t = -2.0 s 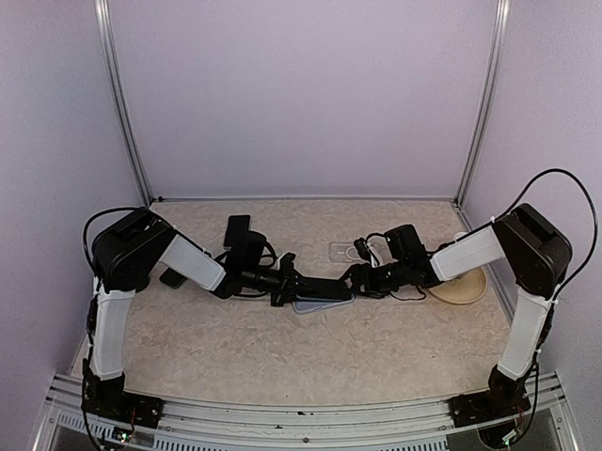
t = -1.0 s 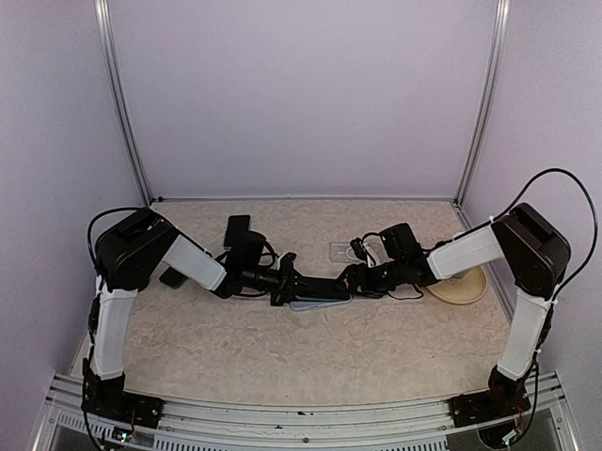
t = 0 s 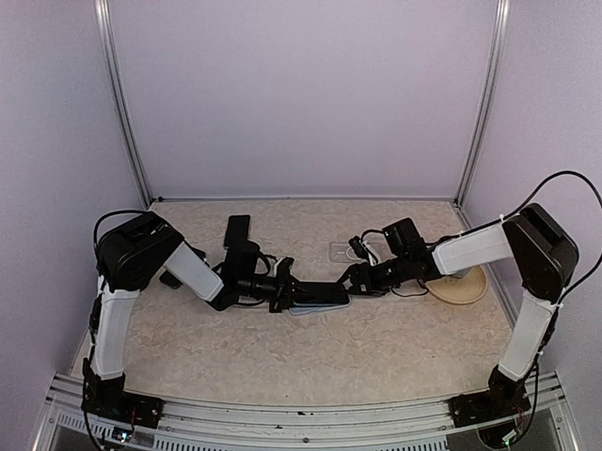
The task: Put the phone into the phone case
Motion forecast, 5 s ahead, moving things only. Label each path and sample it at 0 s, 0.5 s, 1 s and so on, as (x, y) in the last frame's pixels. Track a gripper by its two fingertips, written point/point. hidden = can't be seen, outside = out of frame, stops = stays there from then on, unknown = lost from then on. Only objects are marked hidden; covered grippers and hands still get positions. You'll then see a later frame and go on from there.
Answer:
black smartphone: (319, 293) (319, 295) (323, 288) (325, 287) (325, 287) (324, 285) (323, 283) (325, 281) (329, 284) (334, 292) (334, 295)
light blue phone case: (319, 299) (319, 301) (323, 294) (325, 293) (325, 292) (324, 290) (323, 287) (325, 284) (329, 286) (334, 293) (334, 295)
robot's left gripper: (314, 297)/(315, 296) (313, 299)/(314, 297) (317, 292)/(317, 290) (319, 291)/(319, 289) (319, 291)/(319, 290) (318, 288)/(319, 285) (316, 286)/(318, 279) (302, 275)/(306, 263) (287, 272)/(294, 263) (302, 282)/(306, 278) (308, 289)/(309, 288)
robot's right gripper: (335, 289)/(351, 291) (343, 287)/(358, 291) (339, 283)/(350, 291) (337, 281)/(343, 290) (335, 286)/(340, 293) (335, 284)/(336, 288) (333, 284)/(334, 286) (336, 280)/(336, 282) (340, 284)/(340, 285) (347, 291)/(346, 291) (348, 294)/(347, 293)

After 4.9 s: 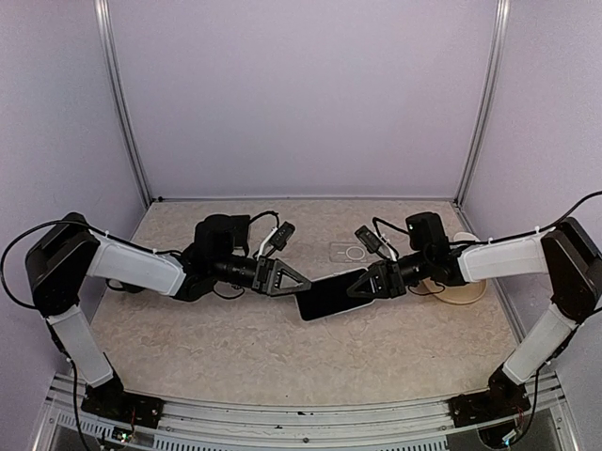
black smartphone: (334, 294) (333, 295) (332, 291) (334, 276) (336, 271) (337, 270) (338, 267) (338, 264) (338, 262) (338, 260) (338, 257)
light blue phone case: (334, 294) (333, 295) (332, 292) (334, 277) (336, 271) (337, 270) (338, 268) (338, 265) (338, 263) stops
robot's left gripper: (309, 287)/(310, 286) (308, 290)/(308, 290) (305, 284)/(307, 284) (304, 282)/(305, 280) (309, 284)/(309, 283) (310, 283)/(310, 283) (312, 280)/(312, 278) (318, 285)/(318, 284) (315, 286)/(315, 285) (319, 281)/(322, 277) (322, 272)/(323, 270)
robot's right gripper: (347, 293)/(347, 293) (348, 294)/(347, 293) (347, 290)/(346, 289) (350, 274)/(349, 273) (350, 270)/(349, 269) (351, 269)/(351, 268) (354, 266)/(354, 265) (352, 262)/(352, 262) (350, 265)/(350, 267) (350, 262)/(350, 264) (352, 258)/(352, 259)

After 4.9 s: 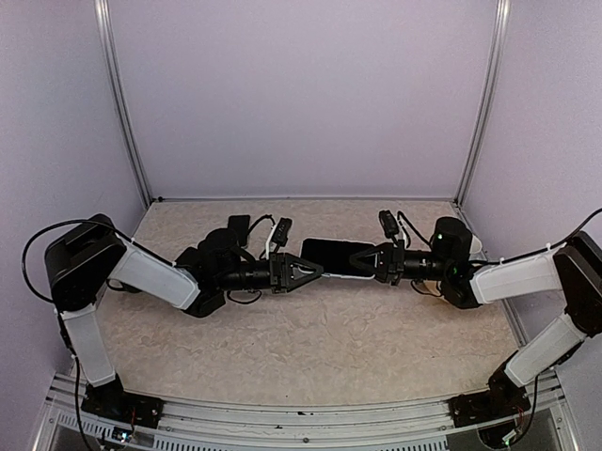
black smartphone: (338, 258) (341, 251) (342, 246) (344, 248) (346, 254) (346, 254) (348, 244) (349, 242) (349, 250) (347, 258) (345, 264)
light blue phone case: (338, 260) (341, 252) (342, 247) (344, 250) (346, 256) (346, 255) (348, 246) (349, 244) (349, 251) (347, 258) (345, 265)
robot's left gripper: (321, 273)/(323, 271) (325, 266)/(325, 266) (325, 261)/(326, 261) (326, 270)/(327, 271) (326, 279)/(328, 281) (324, 280)/(328, 281) (326, 277)/(333, 280) (305, 266)/(322, 277) (275, 244)/(297, 248) (309, 257)/(321, 260) (318, 259)/(319, 259)
robot's right gripper: (351, 258)/(352, 260) (355, 253)/(355, 254) (355, 246)/(354, 248) (356, 250)/(356, 252) (358, 255)/(358, 257) (358, 255)/(358, 256) (360, 246)/(360, 248) (363, 241)/(363, 243) (362, 248)/(363, 250) (358, 256)/(357, 256) (358, 262)/(358, 261)

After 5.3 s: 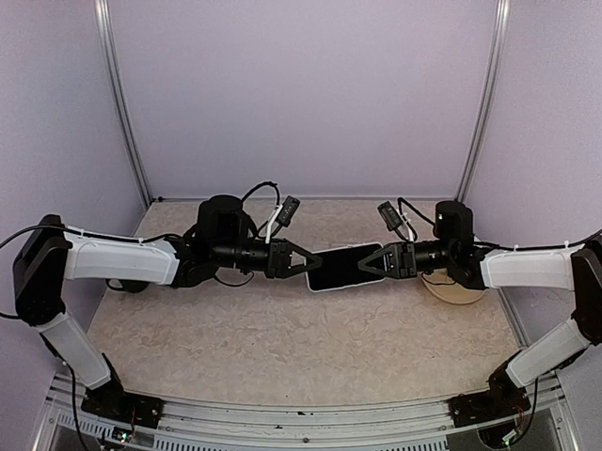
black smartphone: (345, 267) (344, 271) (345, 275) (340, 275) (337, 276) (336, 277) (336, 277) (334, 276) (334, 275) (335, 274) (334, 283)
light blue phone case: (345, 268) (344, 272) (345, 276) (340, 277) (337, 277) (336, 279) (336, 279) (334, 278) (334, 276) (335, 275) (334, 284)
robot's left gripper: (319, 261)/(320, 262) (301, 251)/(319, 262) (308, 237)/(330, 274) (343, 247)/(356, 297) (351, 257)/(361, 305) (338, 252)/(351, 298) (336, 257)/(348, 299) (337, 263)/(347, 299) (335, 256)/(348, 302) (304, 235)/(327, 275) (289, 242)/(307, 277)
robot's right gripper: (358, 265)/(357, 265) (358, 269)/(357, 269) (357, 274)/(357, 274) (351, 277)/(351, 278) (347, 278)/(347, 278) (346, 278)/(346, 279) (346, 278)/(346, 279) (344, 278)/(345, 279) (345, 275)/(345, 276) (348, 272)/(348, 273) (346, 279)/(346, 279)

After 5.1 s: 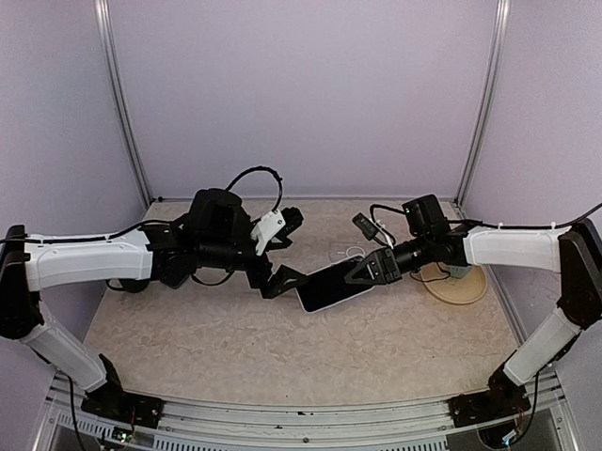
black smartphone: (334, 284) (327, 302) (328, 304) (326, 296) (317, 263) (307, 214) (303, 208) (301, 218) (301, 222) stops
light blue phone case: (334, 285) (327, 302) (328, 304) (326, 296) (317, 263) (307, 215) (303, 209) (301, 219) (301, 223) stops
robot's left gripper: (291, 245)/(307, 280) (313, 274)/(318, 303) (317, 298)/(317, 304) (316, 300)/(316, 303) (304, 260)/(305, 262) (298, 215)/(299, 215) (293, 204)/(295, 203) (292, 224)/(294, 222) (296, 225)/(297, 223) (295, 232)/(300, 223) (290, 230)/(301, 215)
robot's right gripper: (346, 280)/(346, 280) (340, 298)/(339, 297) (340, 300)/(340, 299) (340, 295)/(340, 287) (354, 253)/(364, 245) (364, 247)/(382, 245) (367, 250)/(387, 249) (369, 254)/(389, 252) (369, 256)/(389, 255) stops

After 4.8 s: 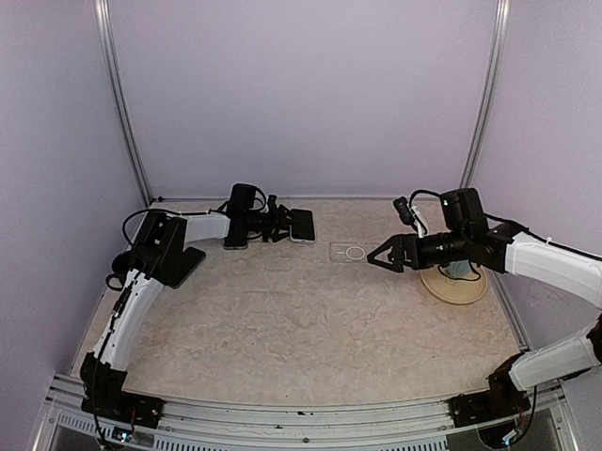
dark teal-edged smartphone: (182, 267) (182, 267) (182, 267) (182, 267) (183, 267) (183, 268) (184, 269) (189, 281) (189, 288) stops
robot's left gripper: (294, 232)/(301, 221) (281, 227)/(297, 209) (261, 212)/(285, 198) (213, 220)/(243, 210) (168, 235)/(198, 222) (168, 257)/(195, 243) (175, 260)/(200, 243) (192, 267)/(217, 249) (180, 270)/(208, 252) (161, 271)/(188, 252) (161, 284)/(189, 266)

